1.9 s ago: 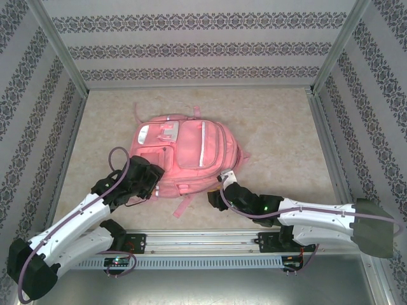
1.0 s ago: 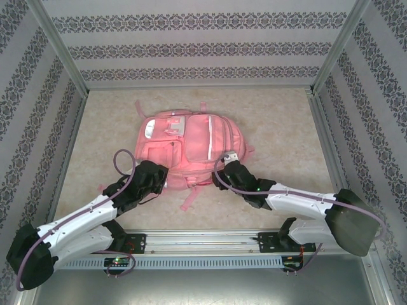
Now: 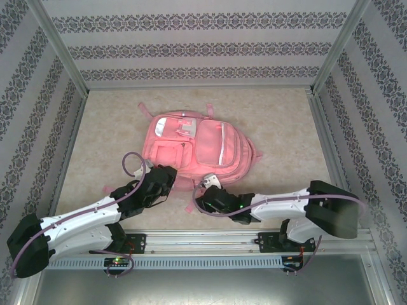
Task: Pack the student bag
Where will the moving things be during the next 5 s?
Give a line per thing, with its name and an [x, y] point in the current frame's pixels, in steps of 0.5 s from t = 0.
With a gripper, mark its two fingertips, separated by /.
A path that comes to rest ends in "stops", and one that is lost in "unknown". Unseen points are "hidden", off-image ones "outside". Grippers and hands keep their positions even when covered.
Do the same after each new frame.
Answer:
robot's right gripper: [198, 198]/[211, 192] [201, 185]/[209, 182] [205, 187]/[215, 182] [204, 194]/[211, 187] [197, 190]/[205, 183] [198, 182]/[201, 180] [198, 182]/[200, 181] [200, 181]/[200, 181] [201, 182]/[201, 182] [205, 182]/[205, 182] [210, 184]/[210, 184]

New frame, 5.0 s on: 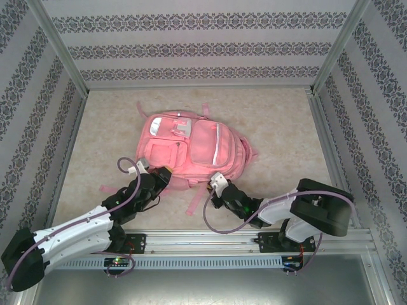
robot's left gripper: [169, 169]/[169, 169] [168, 166]/[171, 163] [161, 177]/[167, 167] [172, 178]/[177, 171] [173, 172]/[177, 166] [176, 171]/[179, 166] [172, 165]/[174, 163] [167, 159]/[171, 156] [158, 168]/[165, 161] [173, 172]/[180, 164] [178, 165]/[180, 163]
robot's right gripper: [210, 184]/[210, 184] [210, 188]/[211, 187] [201, 188]/[201, 188] [201, 189]/[201, 189] [200, 189]/[201, 188] [201, 189]/[202, 189] [209, 189]/[209, 189] [199, 190]/[199, 190] [187, 191]/[187, 191] stops

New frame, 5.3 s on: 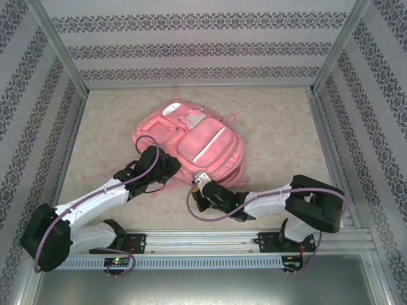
pink backpack: [191, 144] [190, 144] [188, 145] [184, 143] [182, 142] [182, 142] [180, 142] [180, 142] [180, 142] stops
robot's left gripper: [178, 164]/[179, 163] [177, 164]/[178, 164] [172, 165]/[172, 164] [152, 163]/[159, 158] [166, 177]/[173, 171] [171, 177]/[173, 174] [166, 175]/[166, 175] [155, 175]/[162, 171] [168, 184]/[175, 178] [170, 179]/[170, 179] [162, 179]/[162, 179]
robot's right gripper: [194, 191]/[194, 191] [200, 192]/[201, 192] [203, 193]/[203, 193] [187, 191]/[187, 191] stops

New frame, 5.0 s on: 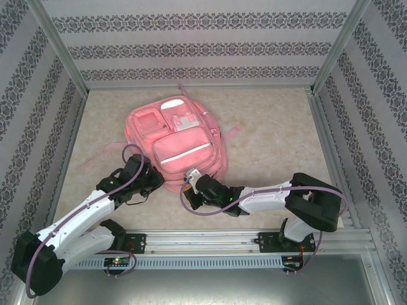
pink backpack: [177, 143] [176, 143] [176, 143] [176, 143] [176, 143] [174, 144] [171, 145] [169, 144] [169, 144] [169, 144] [174, 138]
robot's left gripper: [162, 179]/[162, 179] [151, 182]/[158, 178] [155, 188]/[163, 181] [159, 191]/[167, 184] [162, 183]/[164, 182] [161, 182]/[161, 182] [149, 180]/[150, 179] [135, 182]/[144, 176] [149, 188]/[157, 179] [157, 181]/[157, 181] [173, 174]/[174, 174]
robot's right gripper: [186, 190]/[186, 190] [186, 194]/[186, 194] [183, 196]/[183, 196] [182, 196]/[183, 196] [183, 196]/[183, 196] [186, 194]/[186, 194] [186, 192]/[186, 192] [178, 193]/[178, 193] [177, 193]/[177, 192] [176, 192]/[176, 191] [188, 187]/[189, 187]

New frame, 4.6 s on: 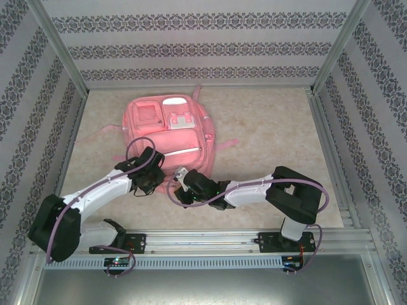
pink backpack: [169, 144] [176, 137] [176, 139] [175, 142] [174, 144] [172, 144] [170, 143] [170, 143] stops
robot's left gripper: [159, 180]/[159, 180] [176, 174]/[176, 174] [172, 177]/[172, 177] [164, 179]/[164, 179] [159, 180]/[159, 180] [153, 180]/[153, 180] [143, 185]/[149, 180] [151, 187]/[154, 184] [152, 184]/[152, 183] [152, 183]/[152, 183] [146, 181]/[146, 181]
robot's right gripper: [177, 191]/[177, 191] [190, 187]/[190, 187] [185, 189]/[185, 189] [181, 192]/[181, 192] [183, 191]/[183, 191] [183, 192]/[183, 191] [166, 196]/[166, 195] [165, 194]/[165, 194] [169, 193]/[170, 193] [176, 192]/[176, 191] [171, 192]/[171, 192]

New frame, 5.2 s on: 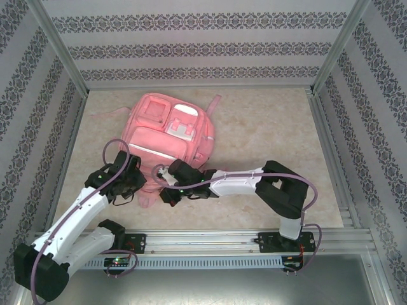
robot's left gripper: [139, 182]/[140, 182] [139, 190]/[145, 185] [145, 189]/[150, 183] [147, 185]/[148, 185] [148, 185]/[149, 185] [147, 185]/[147, 185] [147, 187]/[154, 180] [155, 187]/[159, 182] [153, 183]/[153, 182] [146, 181]/[146, 181] [138, 184]/[143, 177]
robot's right gripper: [162, 197]/[162, 197] [158, 197]/[159, 197] [158, 197]/[158, 197] [162, 196]/[162, 195] [169, 193]/[169, 193] [175, 193]/[176, 192] [175, 192]/[175, 192] [175, 192]/[175, 192] [175, 192]/[176, 191] [183, 188]/[184, 188] [177, 188]/[177, 188]

